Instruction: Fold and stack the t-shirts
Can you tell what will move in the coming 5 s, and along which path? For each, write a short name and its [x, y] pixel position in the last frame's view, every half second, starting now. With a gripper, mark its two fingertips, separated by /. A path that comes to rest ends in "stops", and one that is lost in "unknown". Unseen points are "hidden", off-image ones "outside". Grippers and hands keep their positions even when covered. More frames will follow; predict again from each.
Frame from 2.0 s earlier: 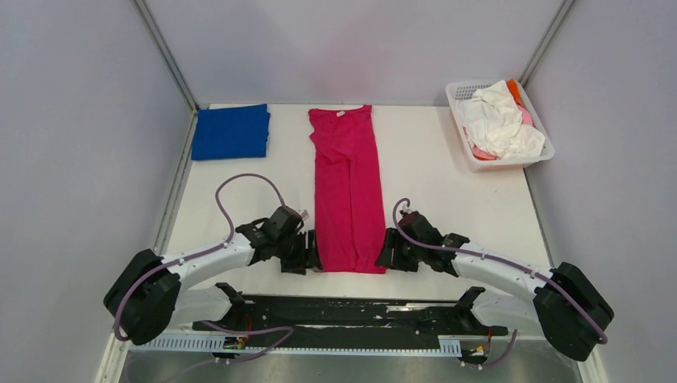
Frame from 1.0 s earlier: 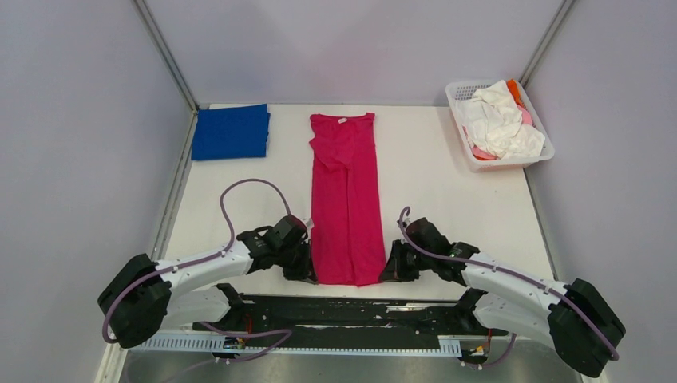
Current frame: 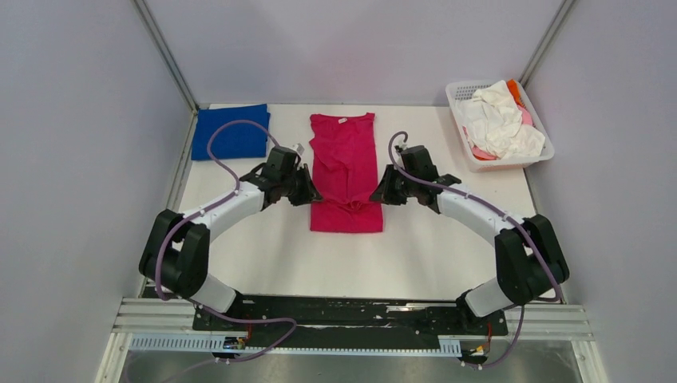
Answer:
crimson t-shirt: [345, 172] [345, 167] [345, 167] [345, 167] [345, 167] [345, 167] [345, 168] [342, 180] [339, 193] [337, 182] [335, 177]
robot's left gripper: [321, 199]/[321, 199] [320, 179]/[320, 179] [318, 177]/[322, 176] [307, 167]/[328, 158] [297, 218]/[320, 211] [309, 219]/[320, 214] [316, 216]/[316, 216] [313, 237]/[313, 237] [310, 235]/[310, 235] [302, 186]/[302, 186] [299, 156]/[299, 156]
robot's right gripper: [371, 199]/[371, 199] [373, 180]/[373, 180] [372, 173]/[374, 174] [368, 158]/[389, 167] [372, 205]/[394, 214] [371, 218]/[385, 223] [371, 216]/[380, 220] [374, 237]/[374, 237] [374, 235]/[374, 235] [370, 189]/[370, 189] [369, 161]/[370, 161]

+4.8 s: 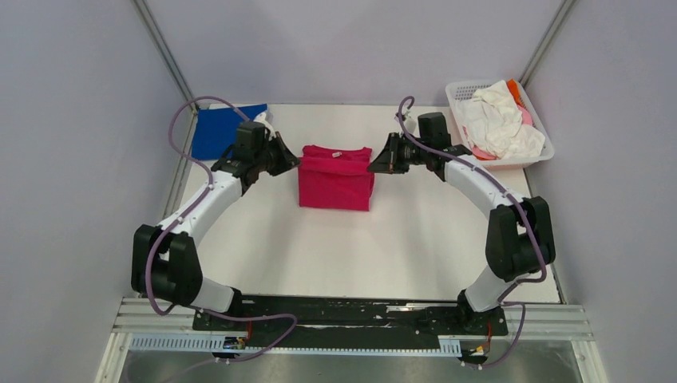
crimson t-shirt: [335, 179] [335, 175] [335, 169] [335, 169] [335, 169] [335, 176] [335, 196] [333, 204] [333, 204] [337, 200] [331, 192]
robot's left gripper: [299, 162]/[299, 162] [302, 147]/[302, 147] [295, 148]/[312, 140] [304, 145]/[324, 135] [317, 145]/[335, 135] [316, 143]/[335, 133] [308, 171]/[328, 161] [291, 165]/[316, 155] [285, 215]/[308, 205] [308, 204]/[320, 197] [311, 189]/[311, 189]
robot's right gripper: [369, 168]/[370, 168] [370, 153]/[371, 153] [368, 146]/[374, 150] [358, 143]/[374, 152] [345, 143]/[360, 151] [343, 139]/[357, 148] [344, 160]/[359, 170] [357, 152]/[376, 158] [402, 168]/[427, 177] [411, 172]/[437, 184] [413, 174]/[441, 185]

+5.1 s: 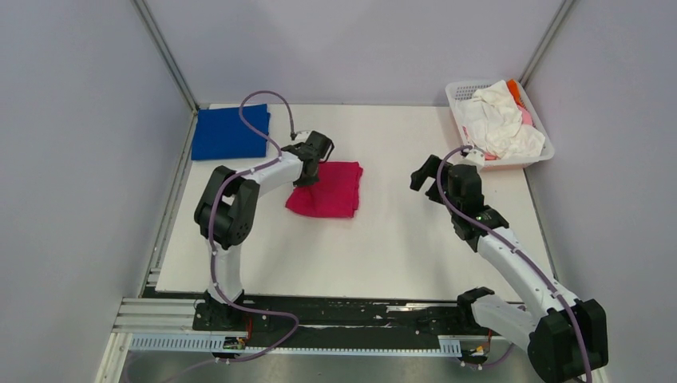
crimson t-shirt: [327, 189] [295, 159] [259, 128] [256, 120] [254, 114] [251, 111] [245, 117] [239, 125] [234, 128] stops
robot's left gripper: [302, 182]/[302, 182] [274, 143]/[274, 143] [247, 110]/[247, 110] [250, 100]/[250, 100] [251, 92]/[251, 92] [246, 89]/[246, 89] [231, 93]/[231, 93] [220, 109]/[220, 109] [189, 119]/[215, 117] [204, 119]/[230, 110] [234, 126]/[255, 114]

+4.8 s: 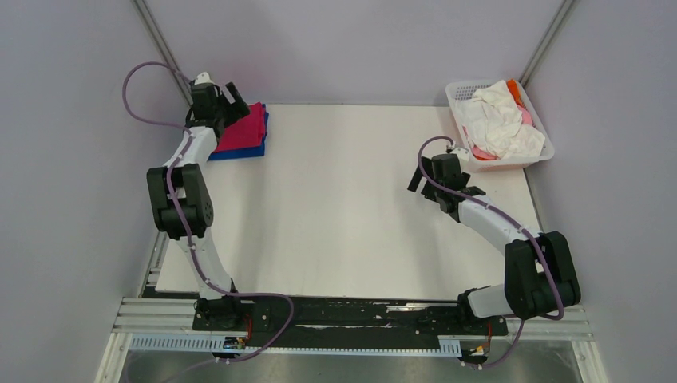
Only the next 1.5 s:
robot's left gripper: [225, 119]/[247, 106] [244, 141]/[263, 129] [244, 141]/[264, 129] [265, 145]/[290, 138]

